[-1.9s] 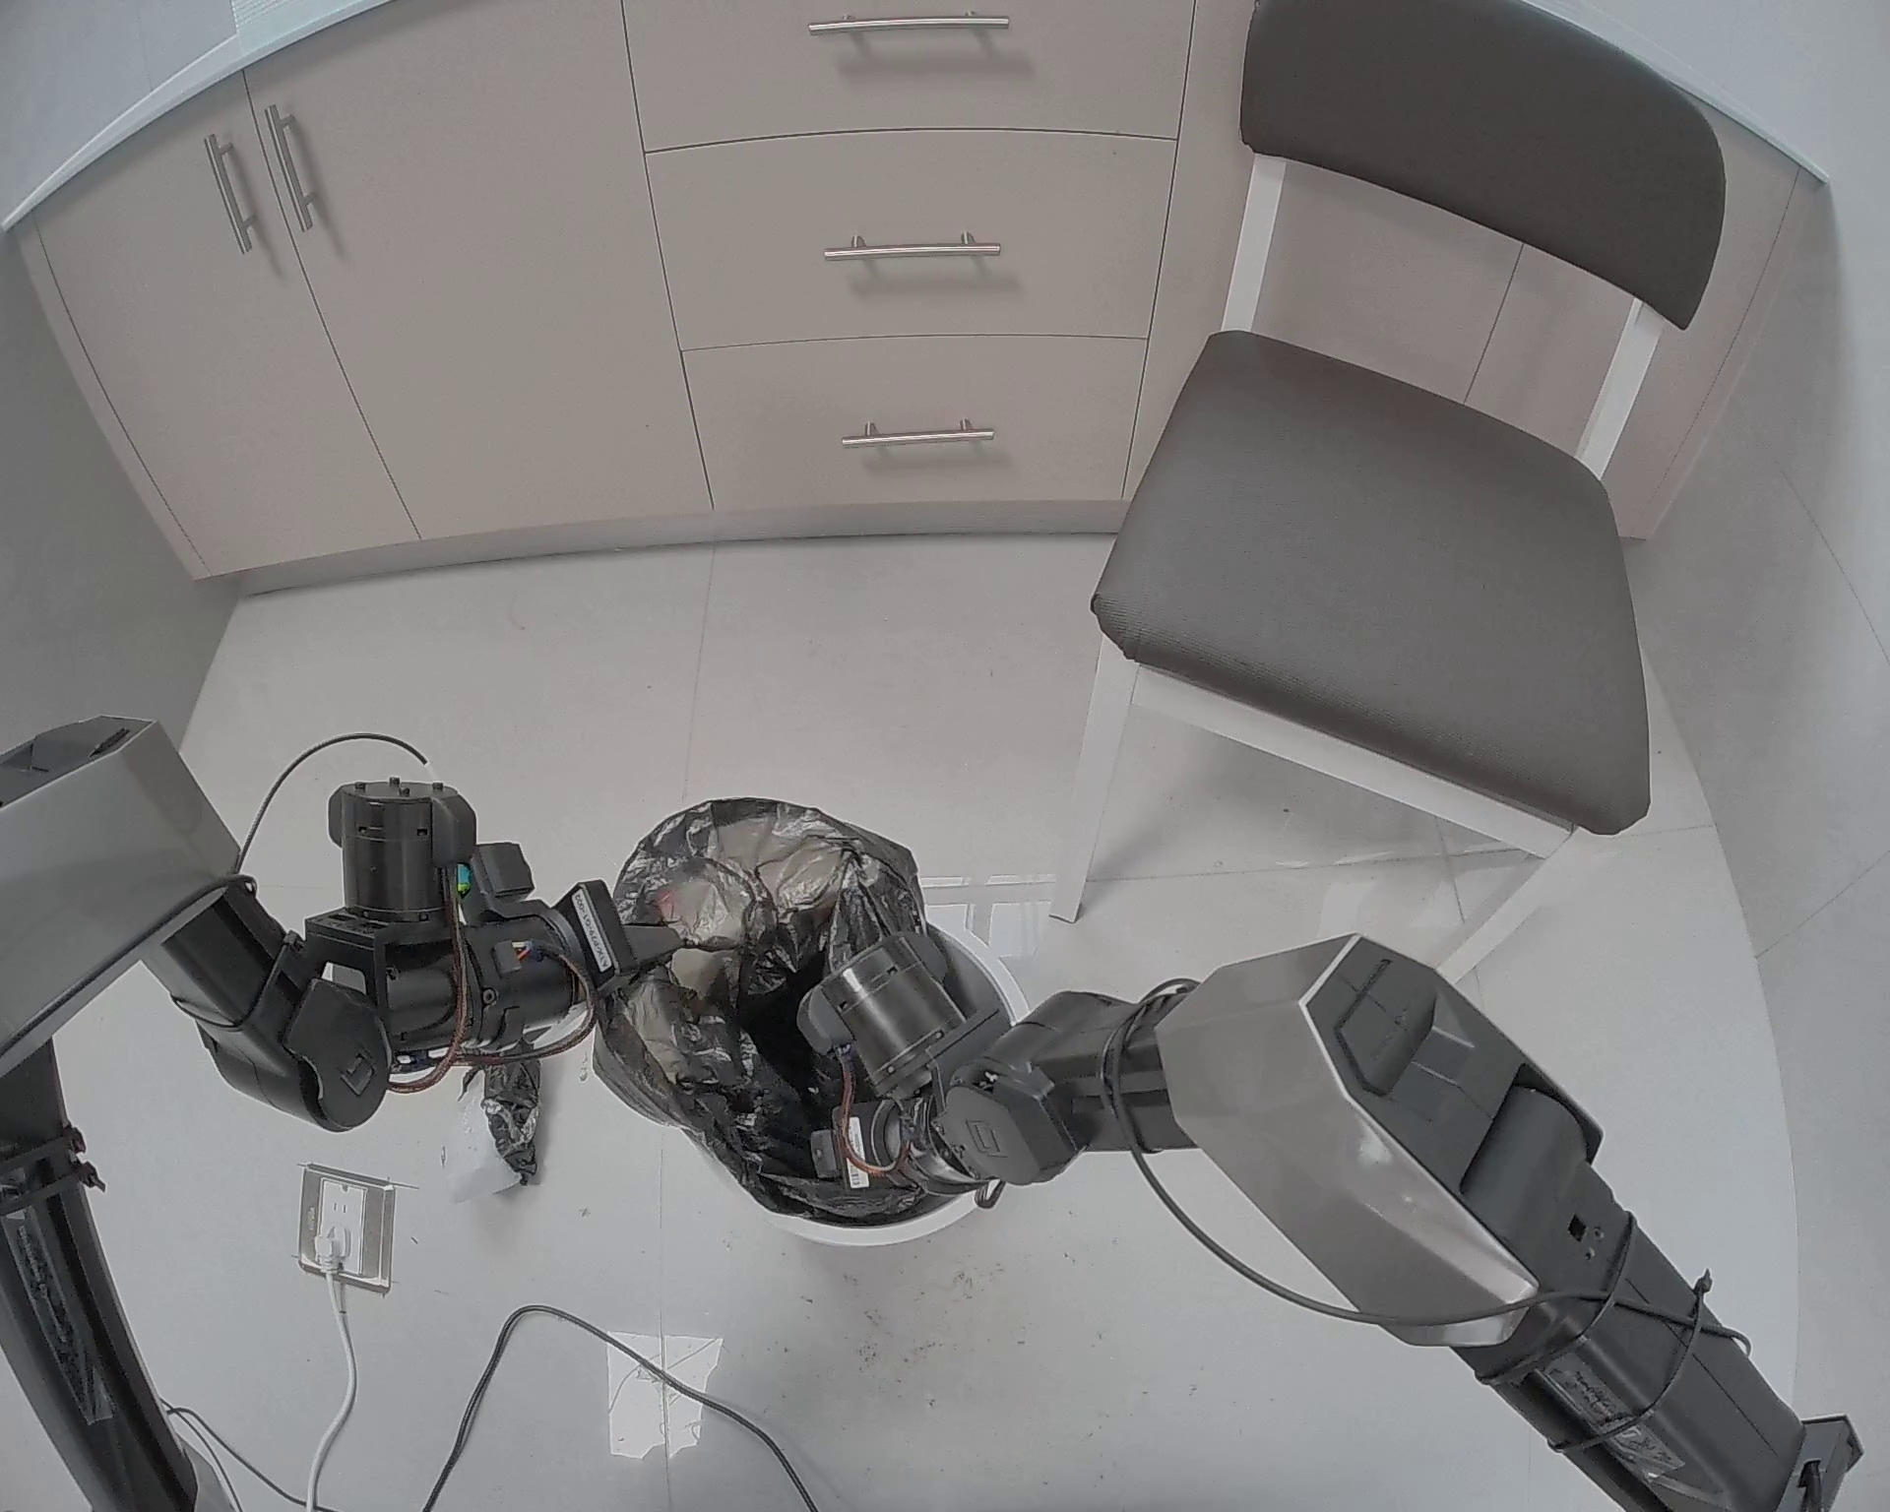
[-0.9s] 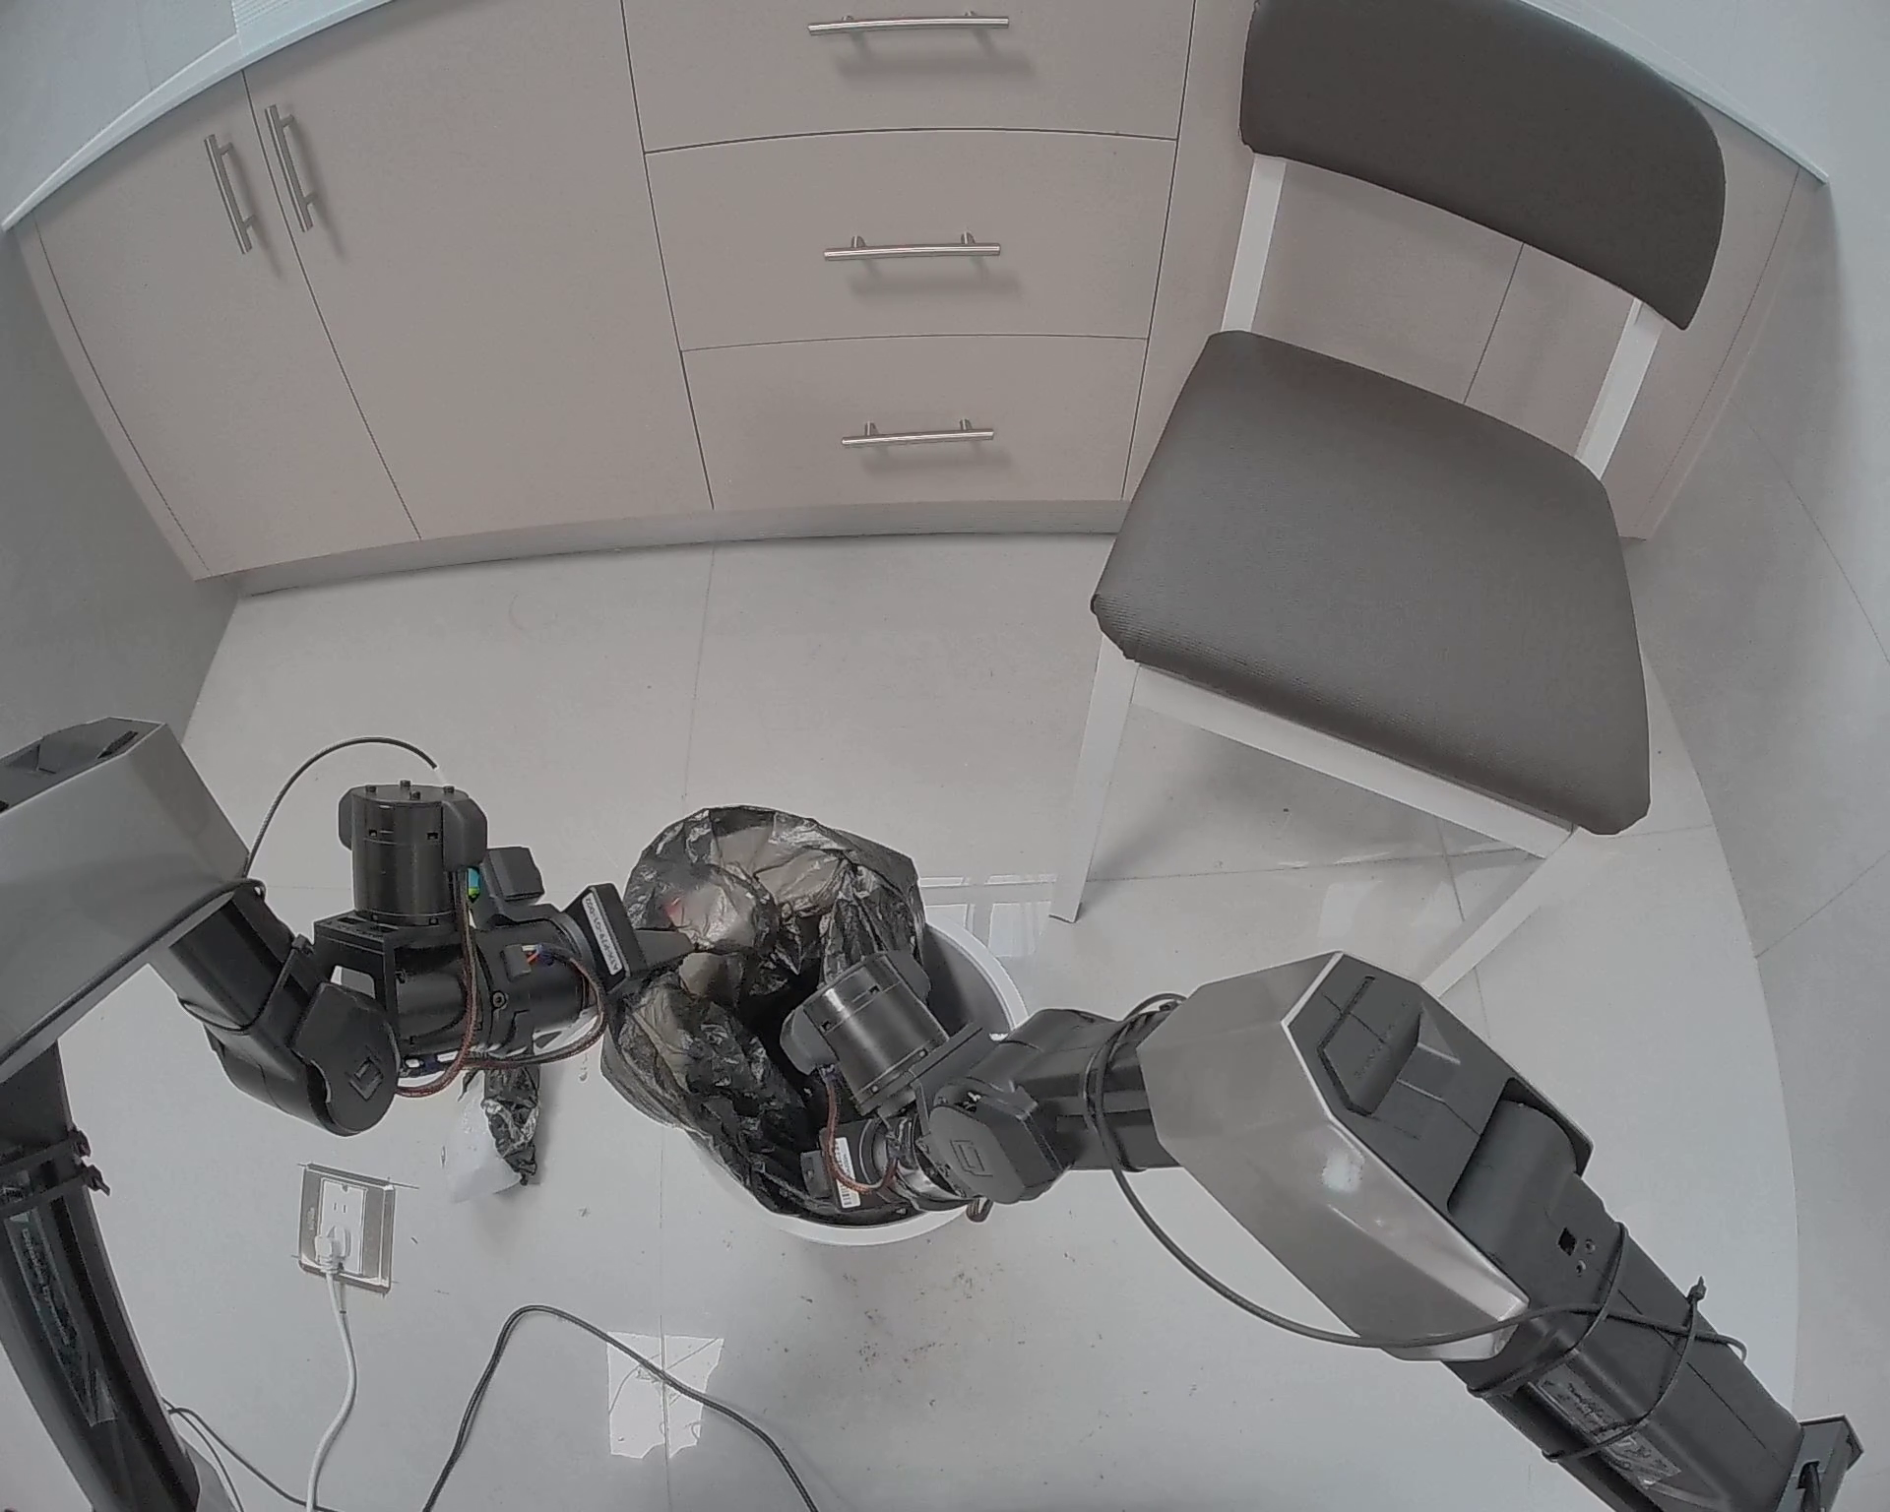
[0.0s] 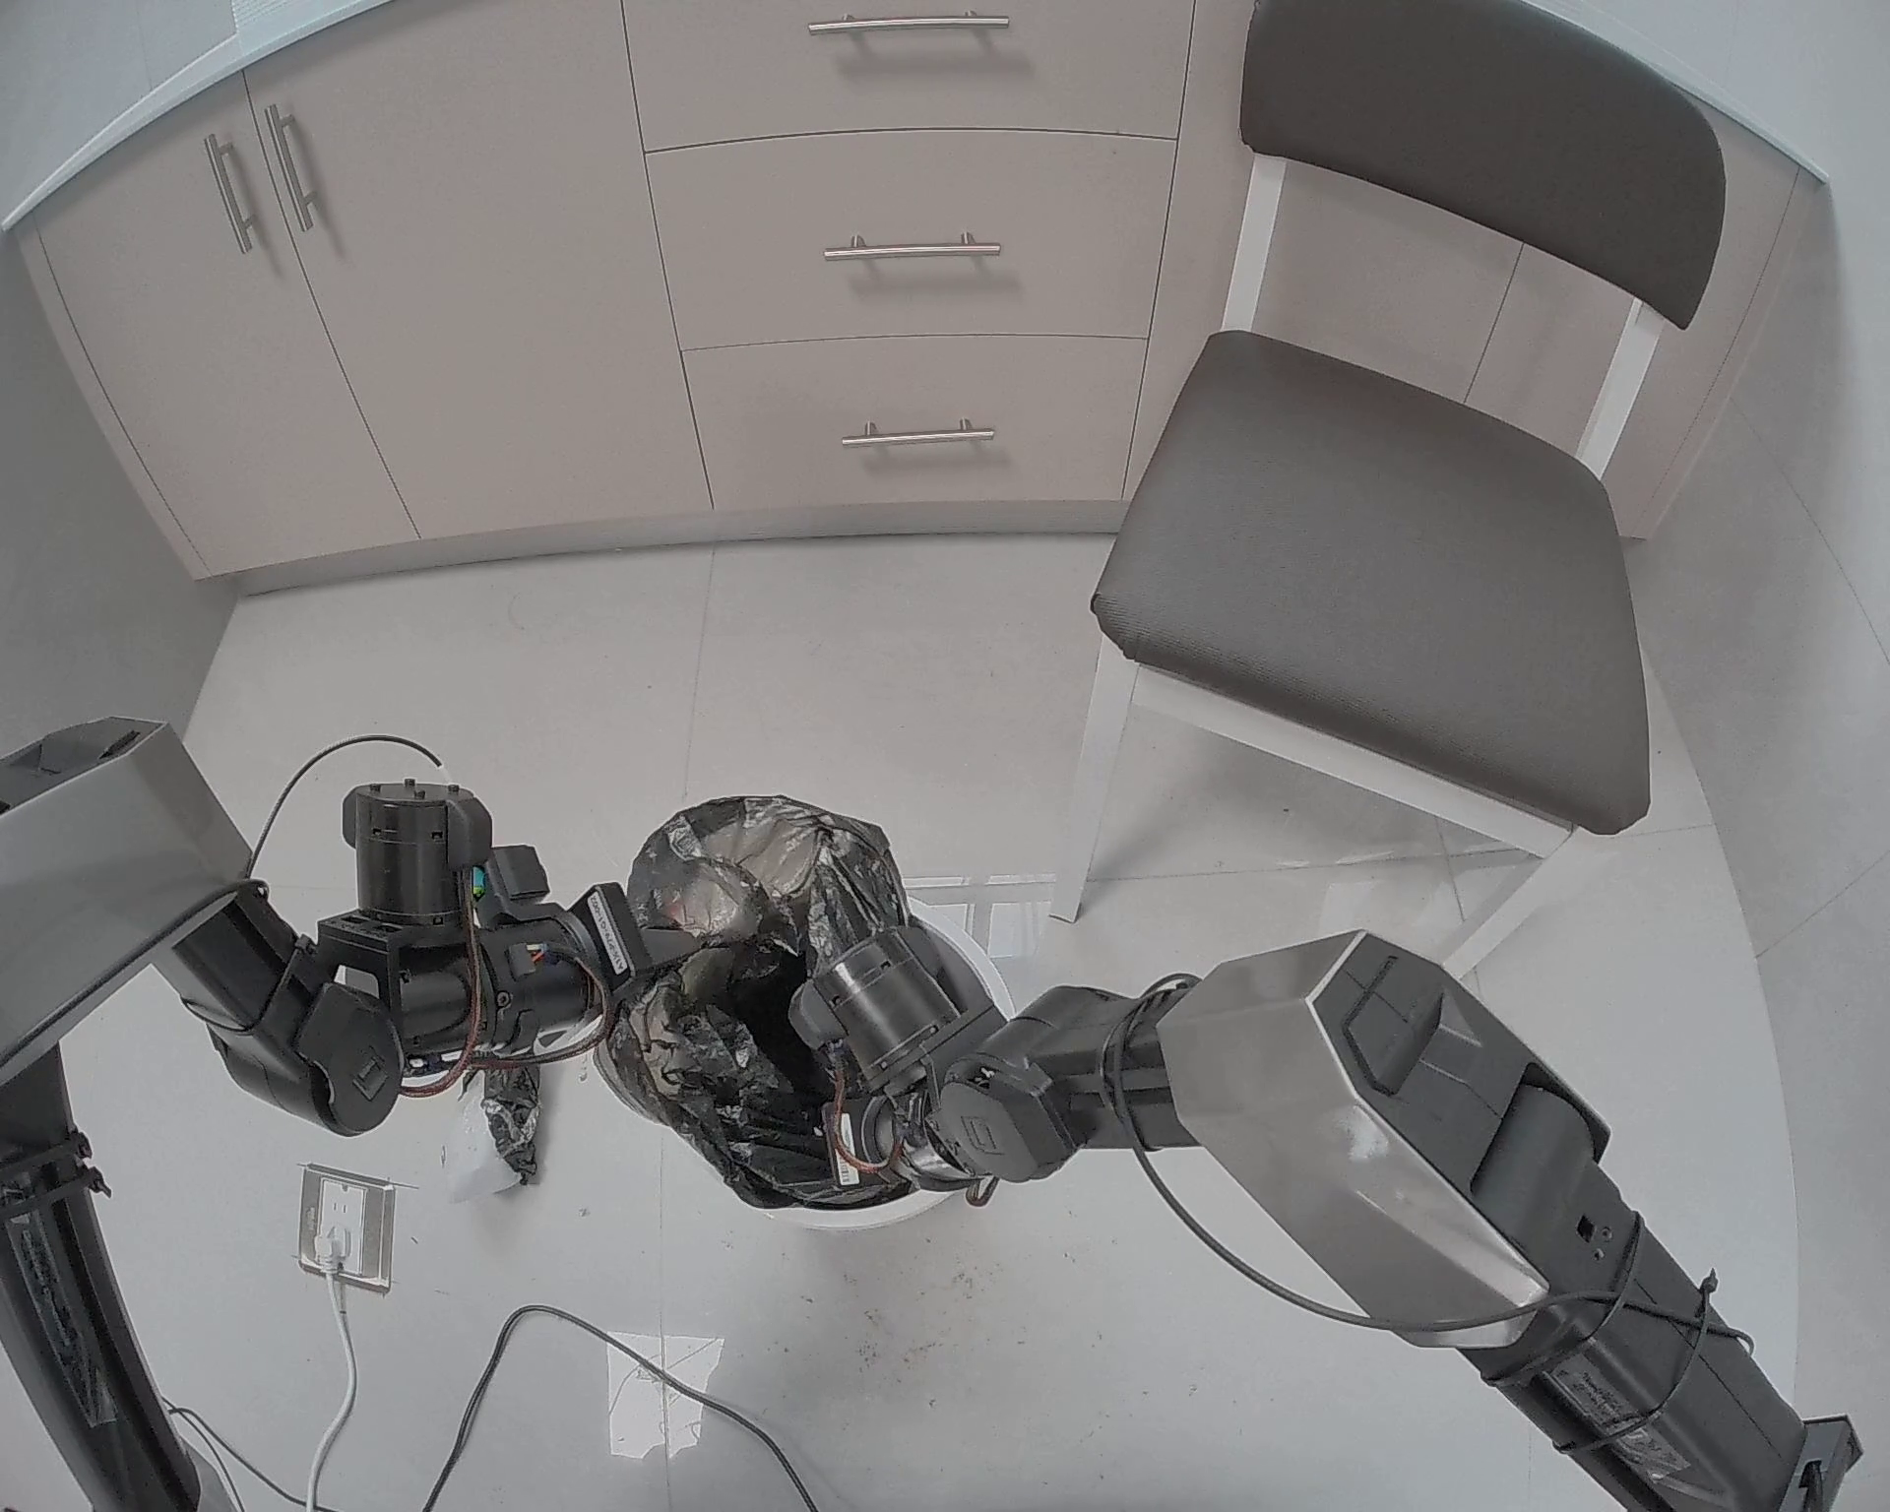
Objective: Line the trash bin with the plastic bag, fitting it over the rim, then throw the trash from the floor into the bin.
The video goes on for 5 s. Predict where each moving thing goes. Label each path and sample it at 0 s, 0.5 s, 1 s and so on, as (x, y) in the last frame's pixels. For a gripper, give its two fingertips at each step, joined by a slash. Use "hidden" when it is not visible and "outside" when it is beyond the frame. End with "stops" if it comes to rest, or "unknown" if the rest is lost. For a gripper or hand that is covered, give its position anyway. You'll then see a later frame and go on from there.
black plastic bag: (783, 1004) (792, 1019) (809, 1028) (809, 1028) (811, 1030) (814, 1033) (819, 1053) (817, 1068) stops
robot's left gripper: (692, 950)/(696, 948) (698, 954)/(702, 951) (707, 974)/(711, 971) (707, 958)/(711, 954) (699, 947)/(703, 943) (699, 943)/(703, 939) (705, 955)/(708, 951) (698, 987)/(702, 984) (668, 1008)/(673, 1006) (672, 998)/(677, 996) (650, 996)/(654, 994)
robot's right gripper: (884, 1140)/(890, 1139) (916, 1207)/(922, 1210) (968, 1189)/(974, 1192) (967, 1168)/(973, 1172) (977, 1162)/(983, 1165) (972, 1147)/(979, 1151) (983, 1162)/(991, 1165) (976, 1232)/(983, 1235) (962, 1250)/(970, 1251) (954, 1246)/(962, 1246) (947, 1255)/(954, 1255)

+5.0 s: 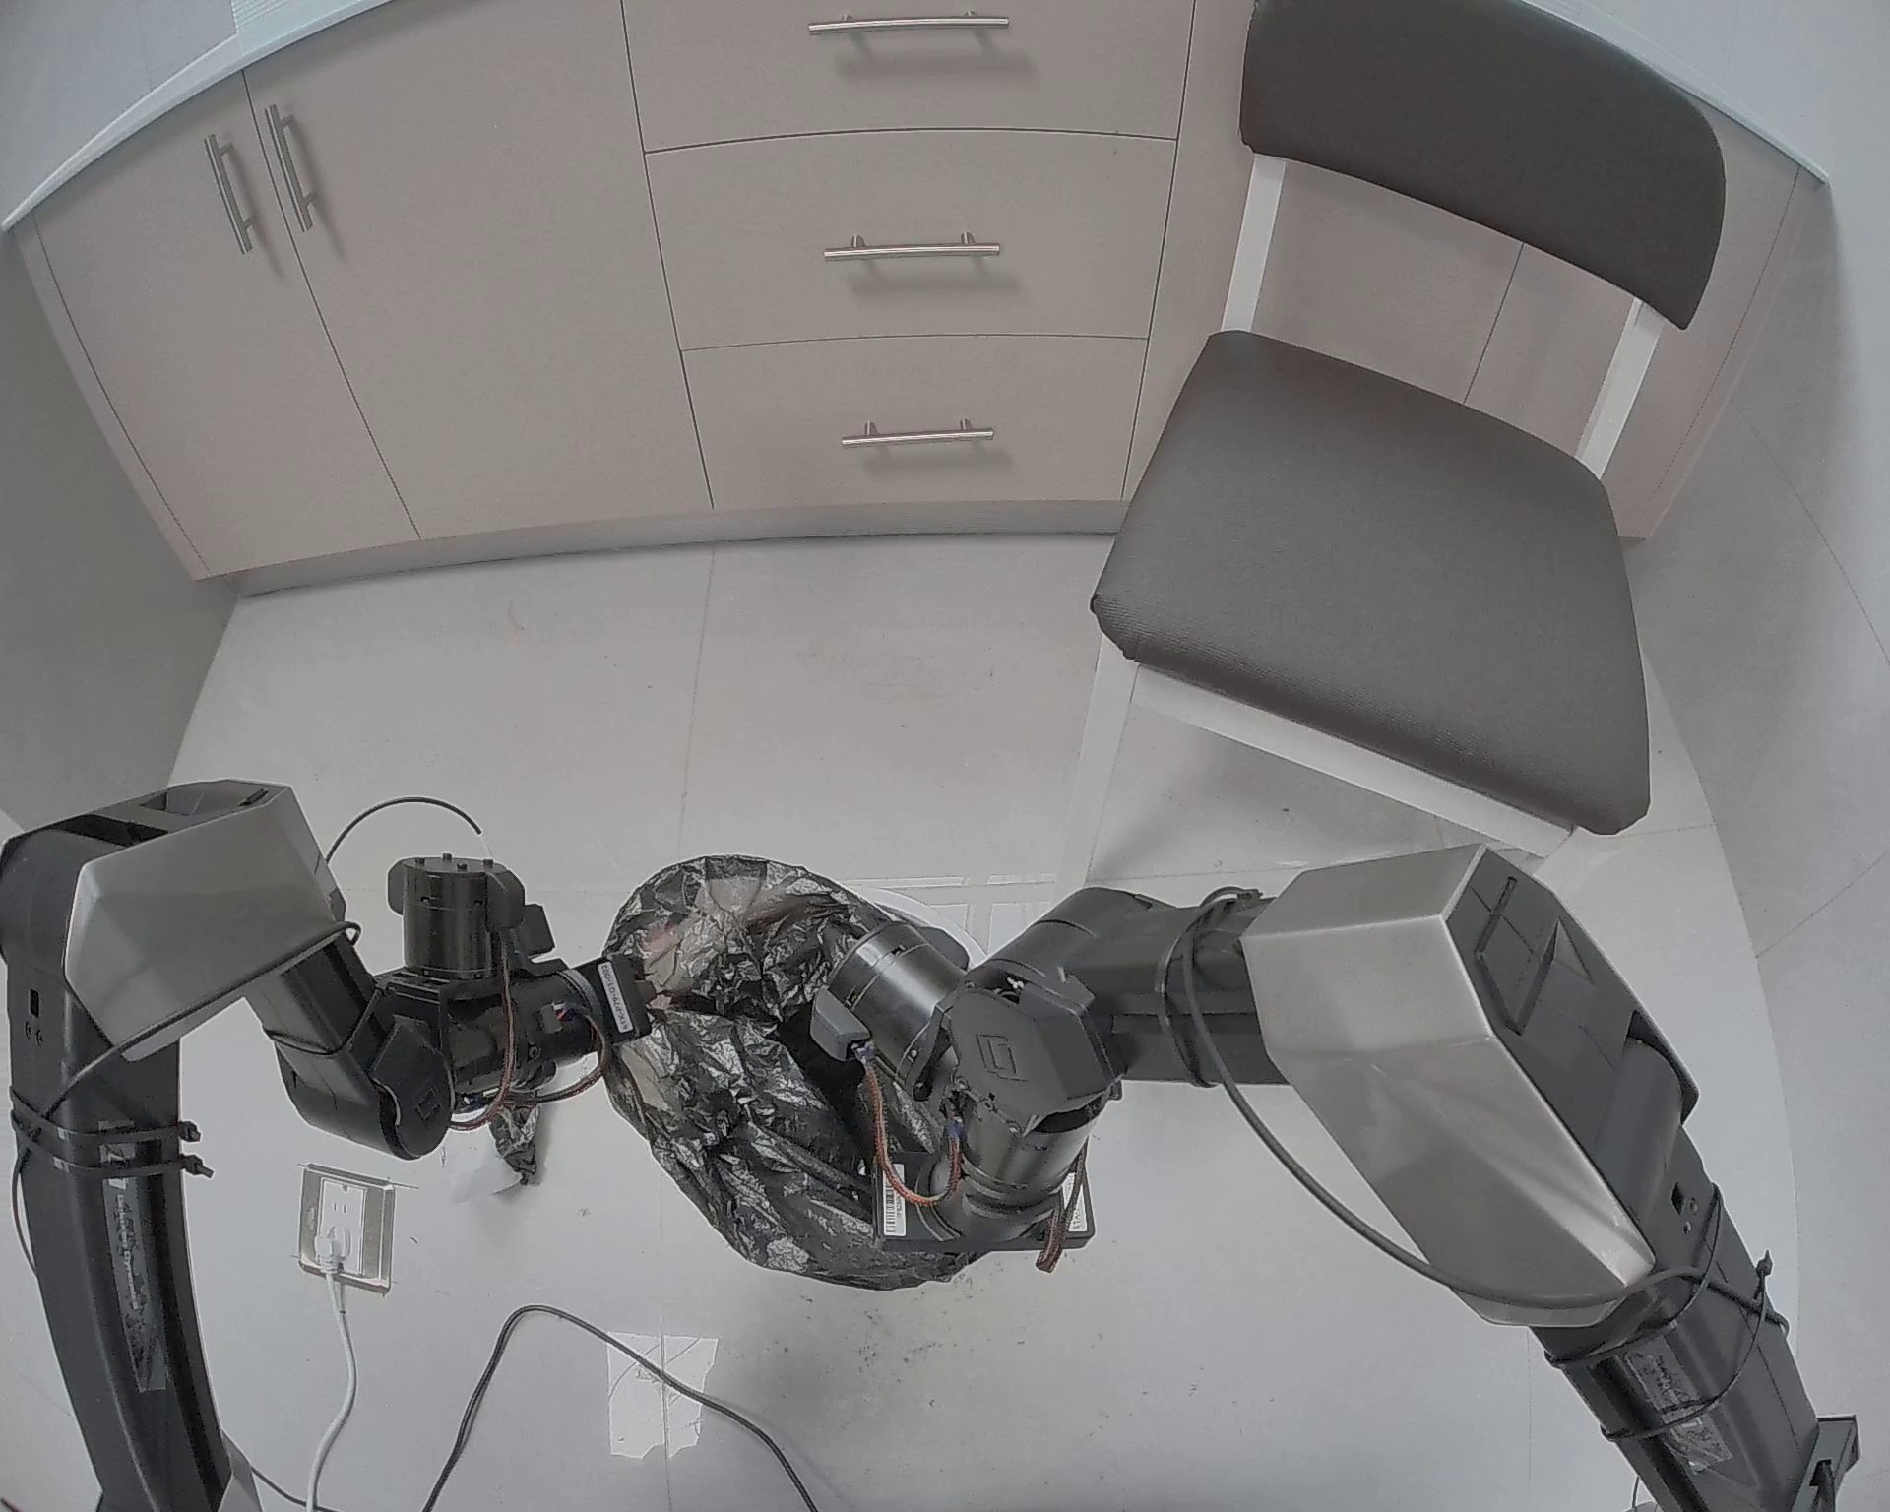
robot's left gripper: (650, 996)/(654, 994) (657, 1022)/(662, 1021) (663, 1039)/(667, 1037) stops
robot's right gripper: (947, 1255)/(954, 1255) (868, 1265)/(1026, 1263) (845, 1255)/(1009, 1223) (812, 1162)/(958, 1087) (814, 1043)/(934, 944) (897, 1015)/(1014, 926) (917, 986)/(1037, 900) (926, 937)/(1051, 855) (894, 929)/(1026, 845) (908, 907)/(1041, 826) (891, 957)/(1019, 873)

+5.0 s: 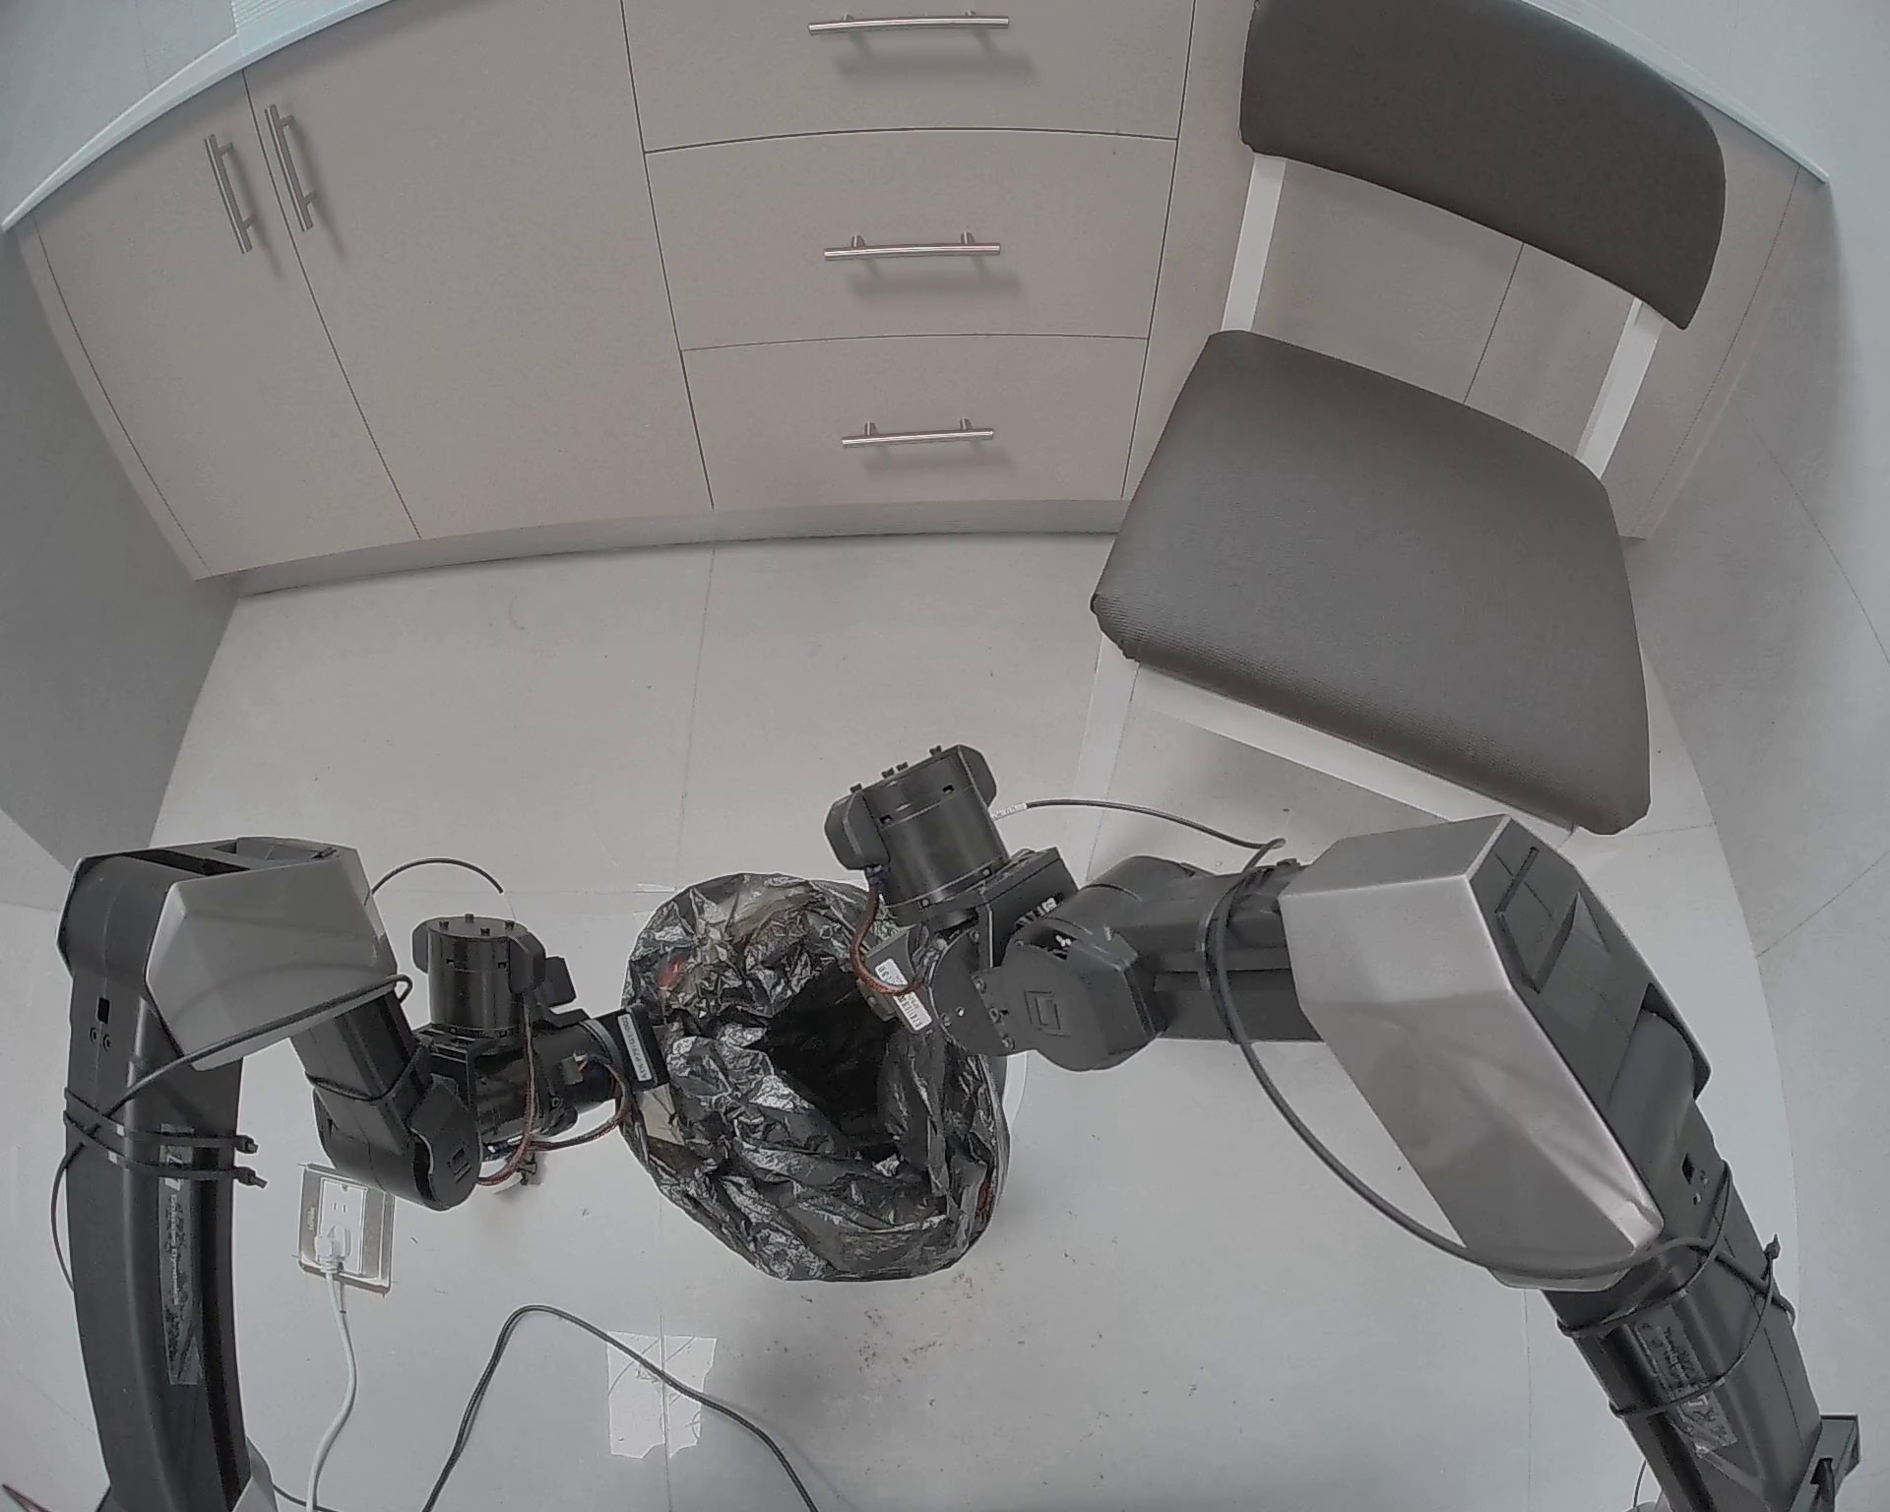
black plastic bag: (818, 1075) (816, 1075) (821, 1072) (831, 1067) (842, 1061) (855, 1054) stops
robot's left gripper: (669, 1038)/(673, 1037) (670, 1040)/(674, 1038) (671, 1033)/(675, 1032) (671, 1038)/(675, 1037) (671, 1034)/(676, 1033) (672, 1035)/(676, 1034) (679, 996)/(683, 995) (666, 890)/(670, 888) (662, 984)/(667, 982) stops
robot's right gripper: (891, 957)/(1019, 873) (857, 991)/(984, 902) (931, 974)/(1054, 893) (970, 939)/(1093, 861) (1023, 940)/(1142, 869) (1041, 953)/(1159, 888) (1035, 966)/(1153, 900) (1013, 928)/(1137, 861) (950, 954)/(1078, 882) (918, 1105)/(1056, 1015) (766, 1189)/(914, 1086)

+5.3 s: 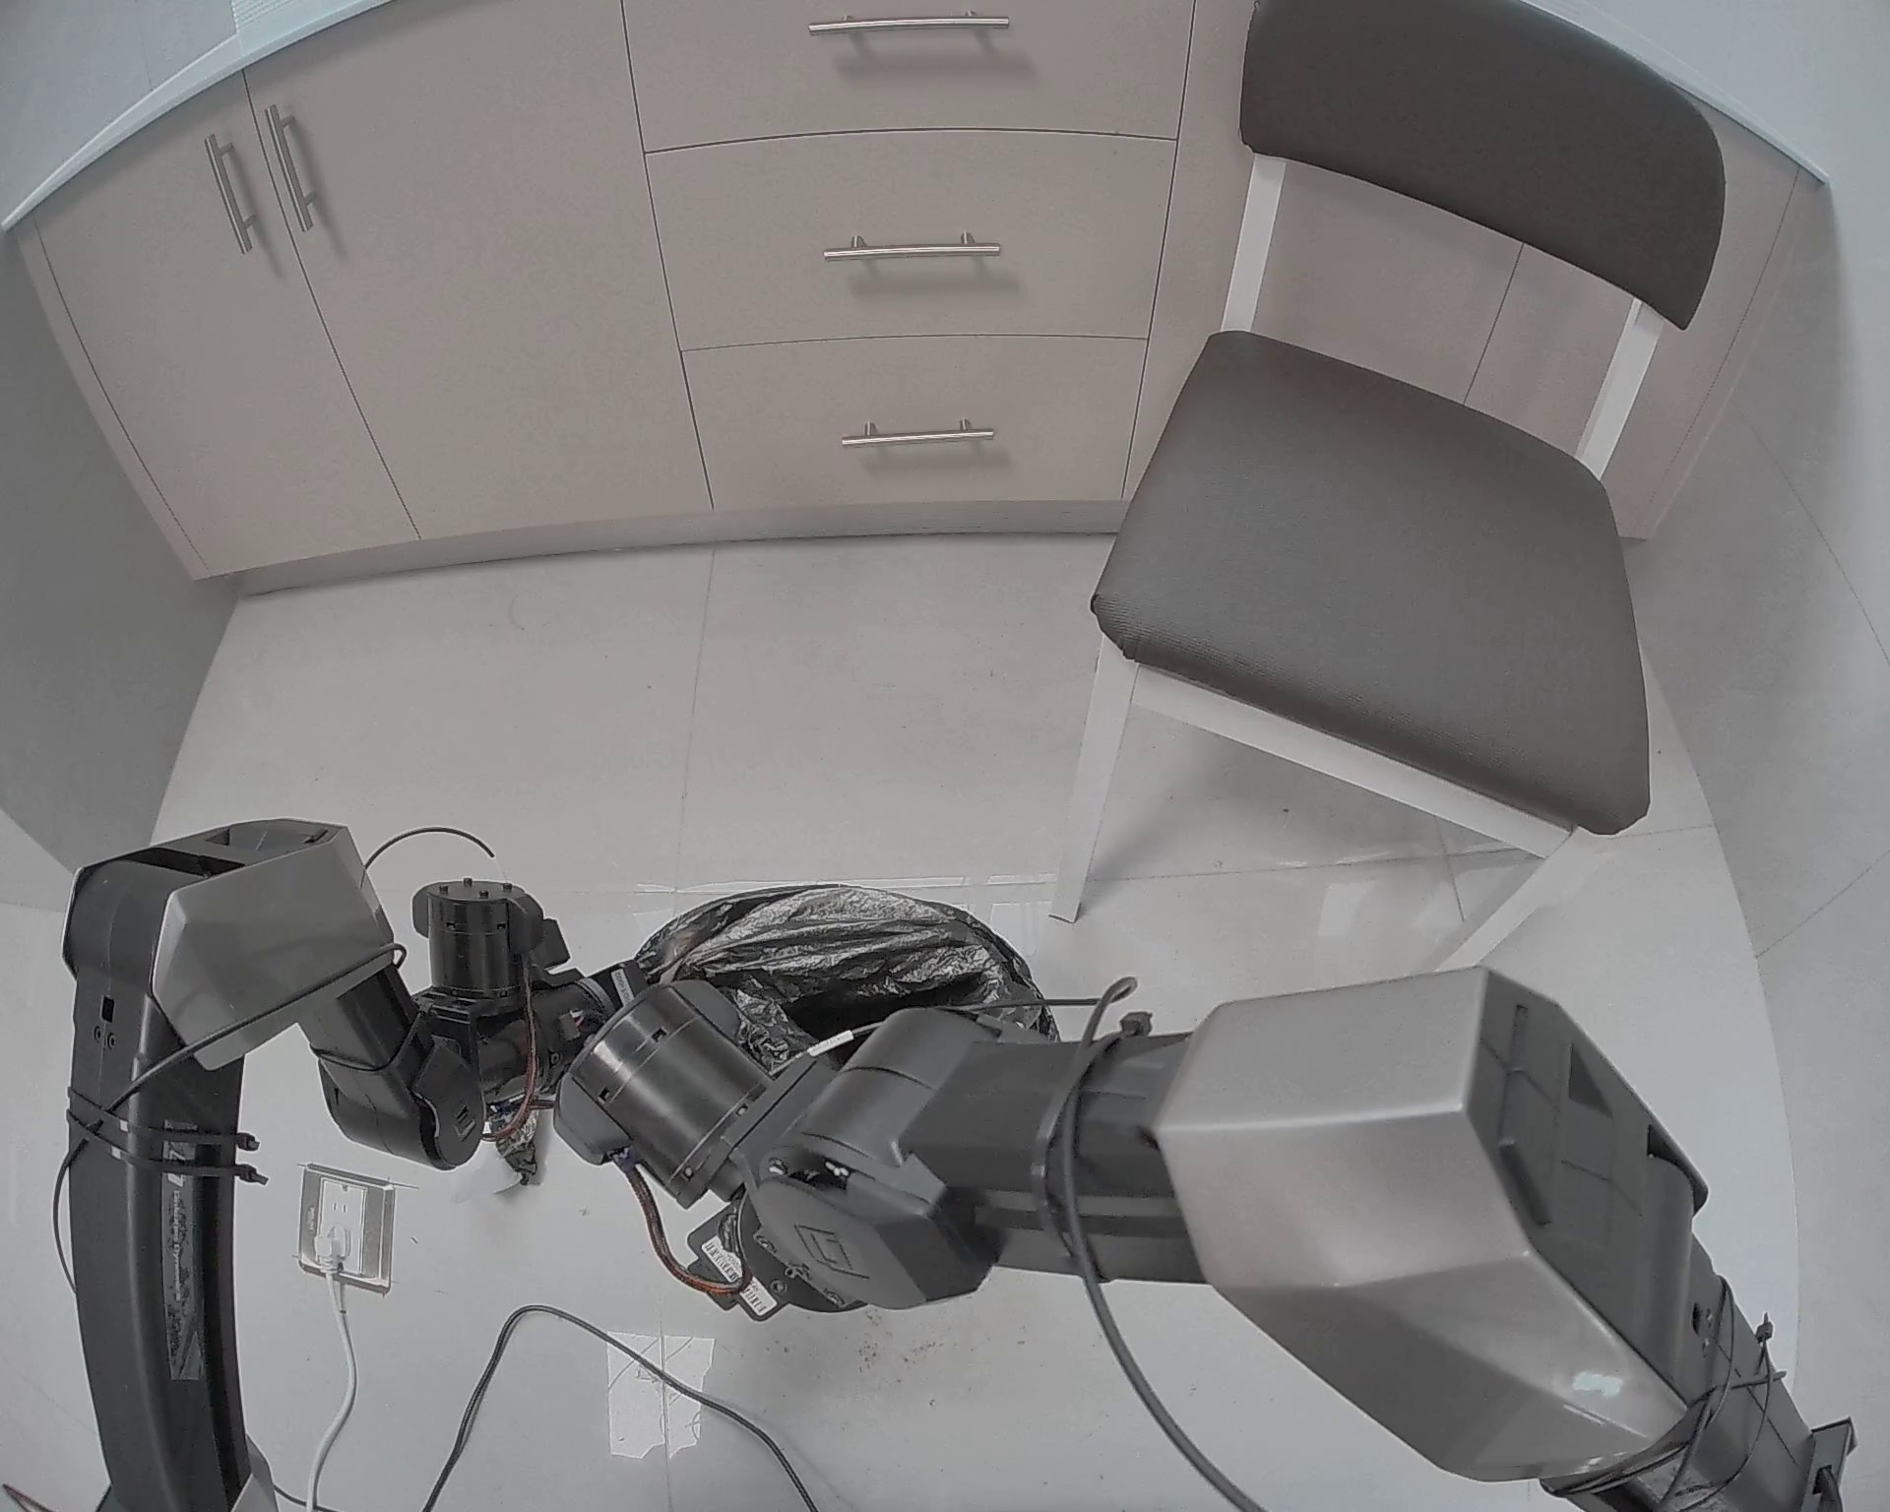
black plastic bag: (850, 1043) (850, 1043) (850, 1045) (847, 1051) (845, 1057) (845, 1057) (845, 1057) (845, 1057) (845, 1057) (845, 1072) (842, 1082)
robot's right gripper: (735, 1248)/(873, 1144) (704, 1223)/(829, 1121) (742, 1221)/(862, 1127) (760, 1284)/(882, 1198) (736, 1338)/(865, 1255) (712, 1357)/(835, 1269) (661, 1321)/(770, 1212) (694, 1247)/(800, 1141) (710, 1247)/(815, 1144) (704, 1340)/(823, 1253) (669, 1359)/(789, 1271)

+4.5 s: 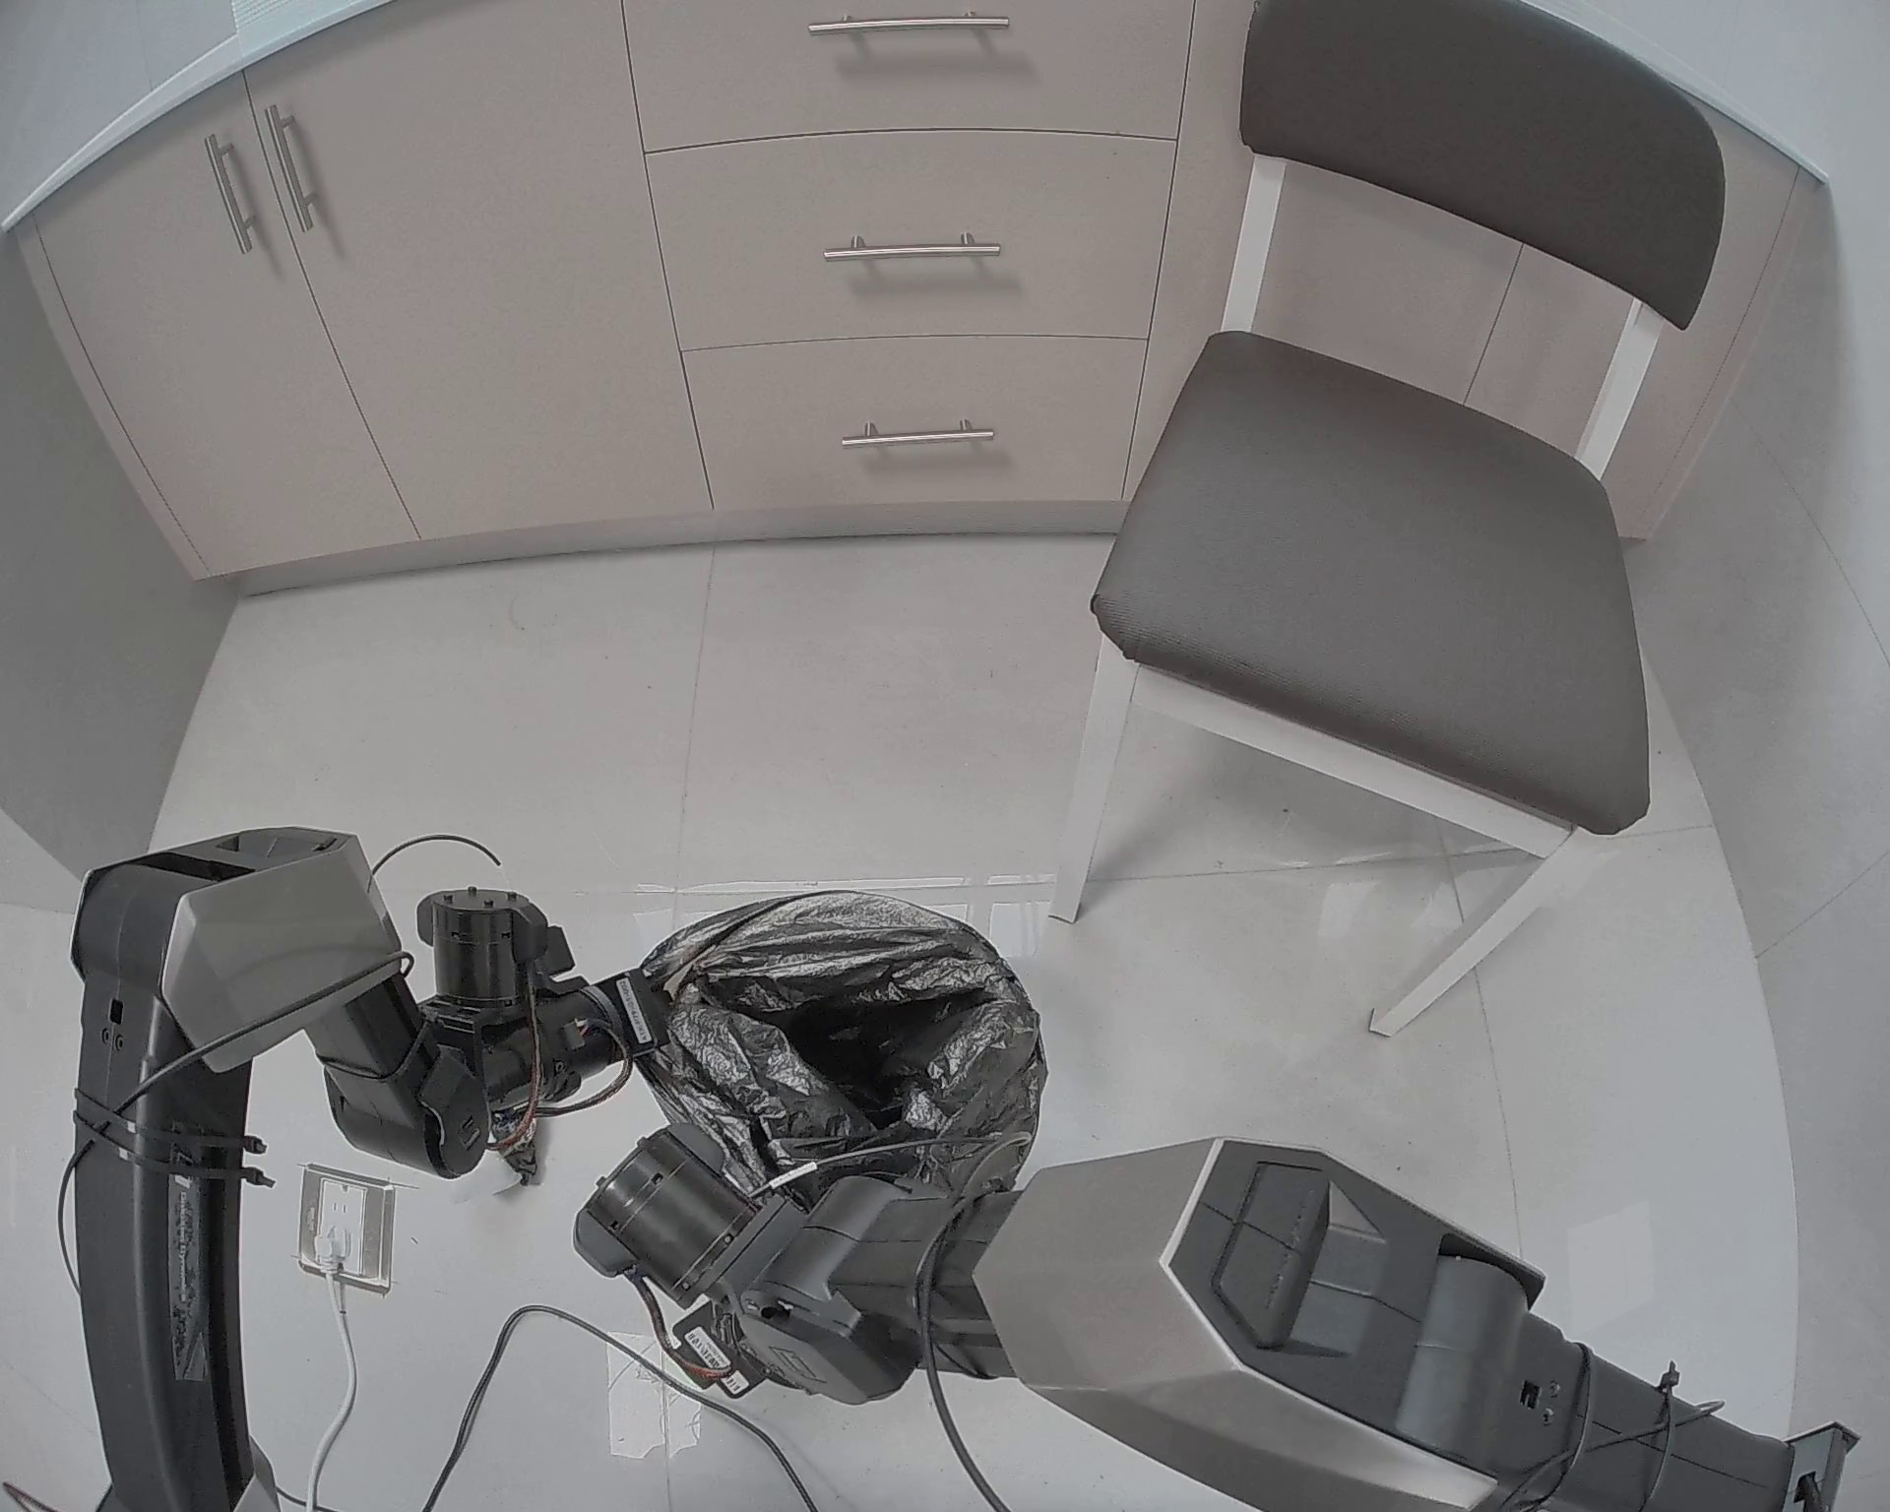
black plastic bag: (845, 1072) (842, 1082) (839, 1093) (842, 1101) (847, 1108) (859, 1110) stops
robot's left gripper: (667, 1004)/(671, 1003) (666, 1001)/(670, 1000) (665, 1006)/(670, 1004) (665, 1033)/(670, 1032) (668, 1056)/(673, 1055) (661, 1046)/(671, 1046) (616, 1037)/(723, 1034) (581, 1026)/(691, 1020) (645, 1071)/(760, 1056) (683, 1100)/(805, 1091) (634, 1135)/(758, 1125)
robot's right gripper: (704, 1340)/(823, 1253) (669, 1359)/(789, 1271) (704, 1364)/(782, 1307) (743, 1342)/(749, 1337) (743, 1299)/(749, 1295) (805, 1168)/(813, 1164) (813, 1145)/(820, 1141) (804, 1137)/(811, 1133) (806, 1122)/(814, 1118) stops

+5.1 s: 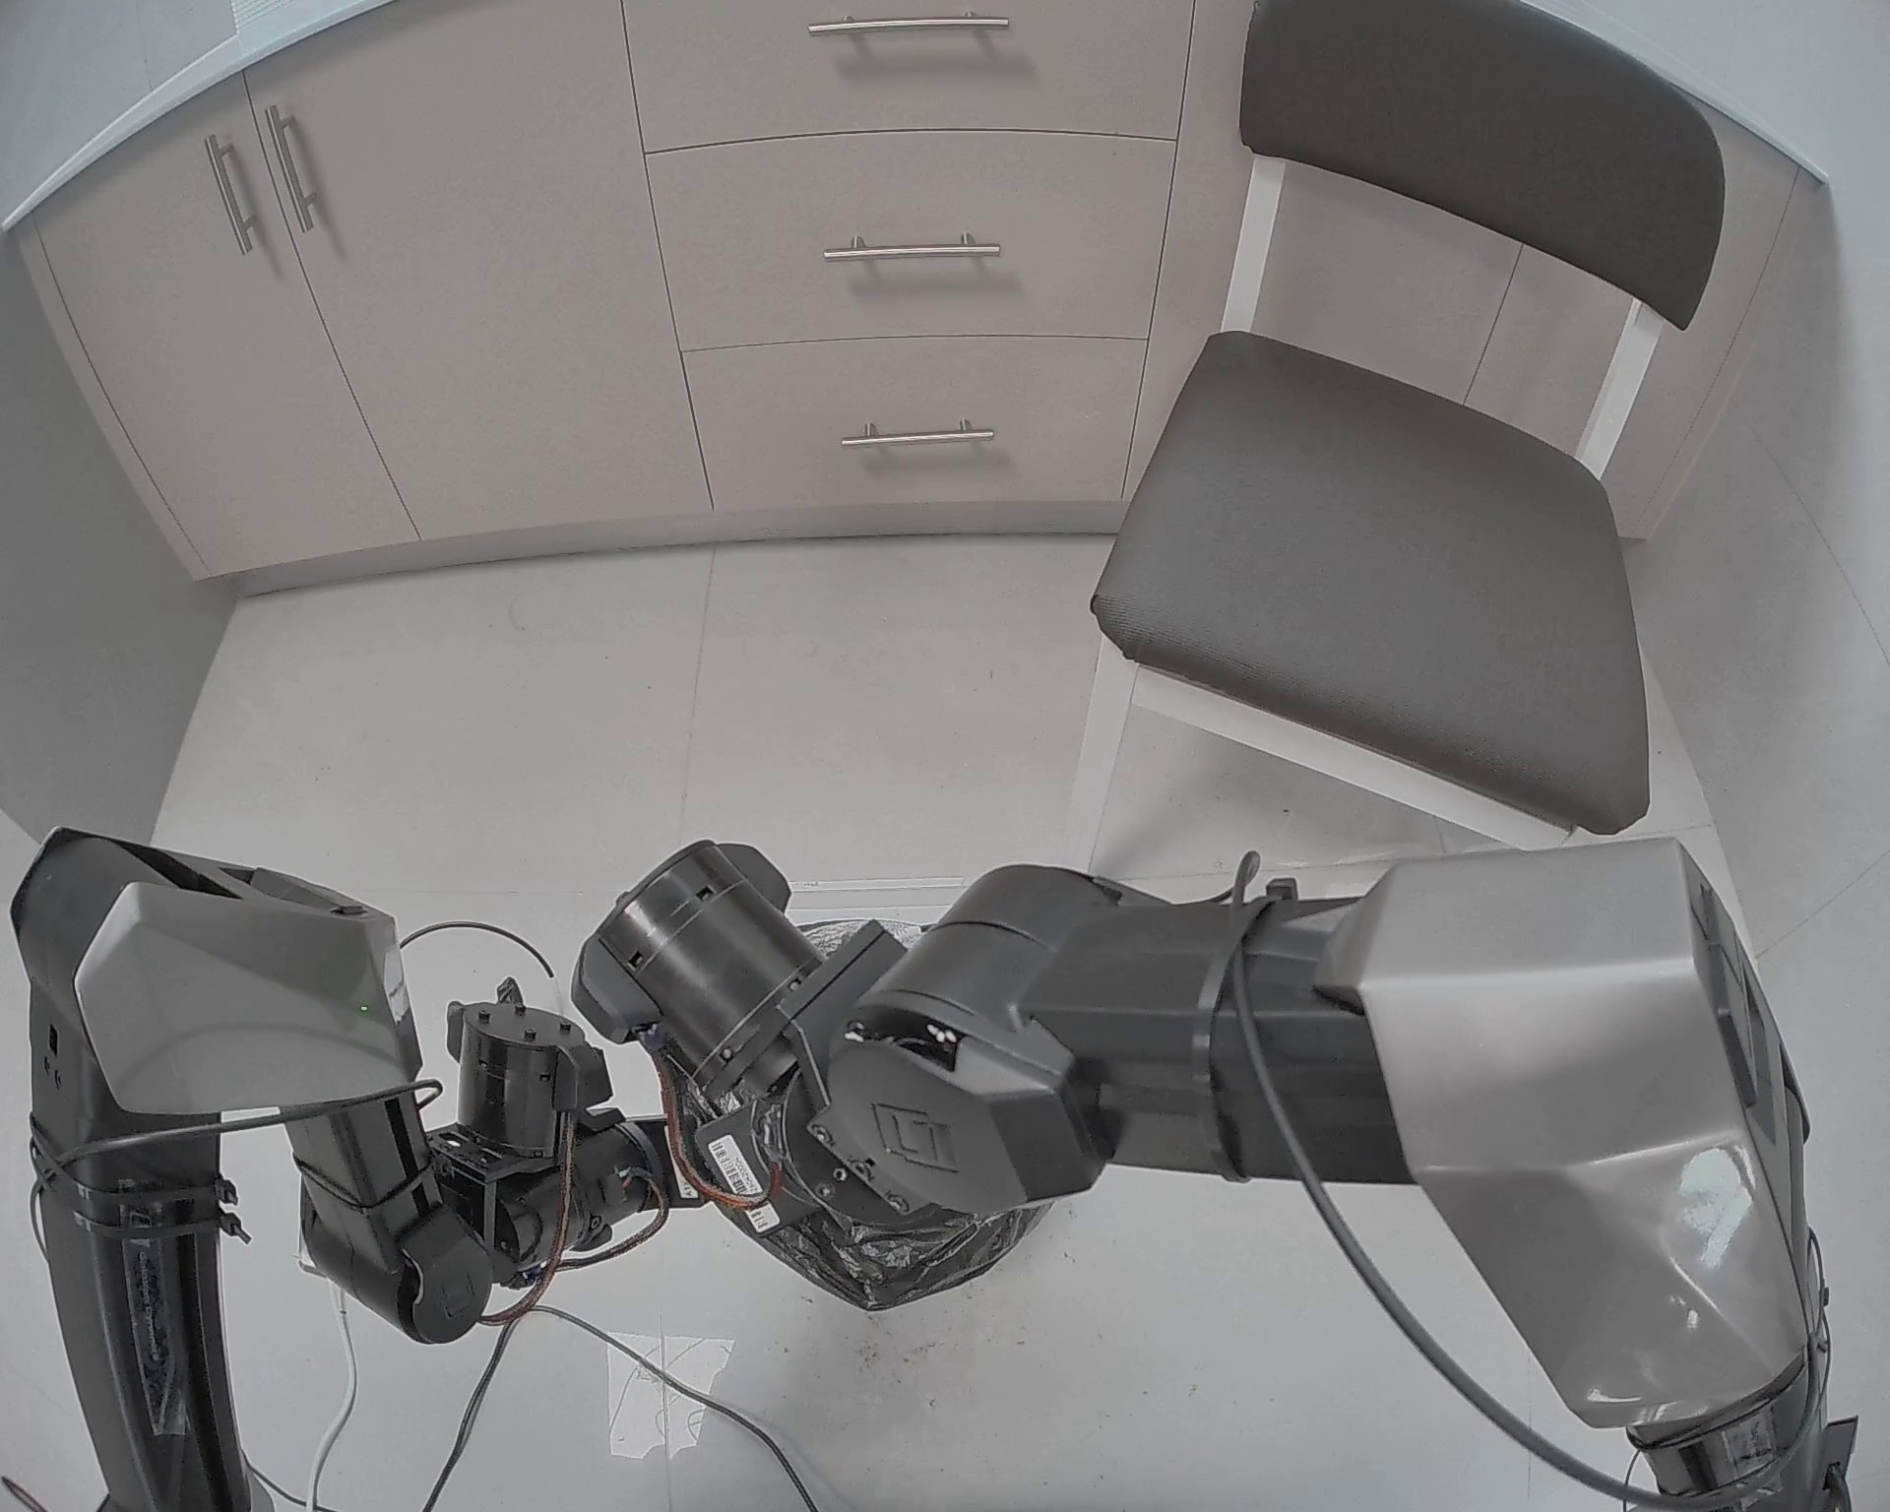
robot's left gripper: (634, 1138)/(759, 1128) (644, 1161)/(771, 1156) (659, 1163)/(784, 1159) (650, 1215)/(776, 1215) (633, 1243)/(760, 1257) (625, 1248)/(753, 1270) (619, 1226)/(746, 1248) (609, 1222)/(737, 1246) (633, 1195)/(754, 1204) (605, 1204)/(732, 1212) (601, 1141)/(729, 1144)
robot's right gripper: (811, 1121)/(819, 1117) (810, 1121)/(818, 1117) (812, 1125)/(820, 1121) (811, 1126)/(819, 1122) (818, 1133)/(826, 1129) (819, 1143)/(827, 1139) (815, 1150)/(822, 1146) (891, 1115)/(898, 1111) (1022, 1077)/(1028, 1072) (1047, 1054)/(1060, 1045) (972, 1065)/(1104, 988)

